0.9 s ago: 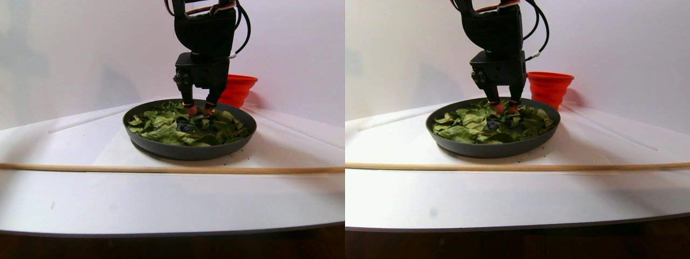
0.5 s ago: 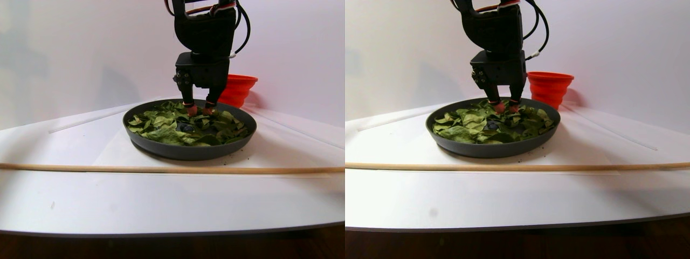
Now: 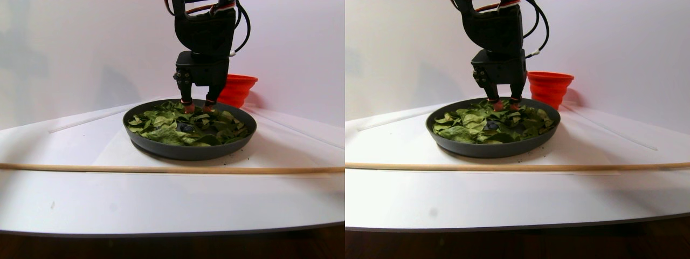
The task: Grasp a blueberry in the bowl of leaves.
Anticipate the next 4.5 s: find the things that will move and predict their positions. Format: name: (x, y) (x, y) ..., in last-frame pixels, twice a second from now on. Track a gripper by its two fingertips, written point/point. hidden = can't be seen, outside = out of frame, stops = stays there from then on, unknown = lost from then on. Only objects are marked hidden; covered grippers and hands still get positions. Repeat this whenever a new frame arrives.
black robot gripper: (191, 113)/(208, 113) (190, 118)/(207, 118) (190, 122)/(207, 122) (190, 124)/(207, 124) (190, 126)/(207, 126) (192, 127)/(207, 127) (194, 127)/(206, 127) (194, 127)/(206, 127) (194, 126)/(206, 126) (194, 119)/(206, 119)

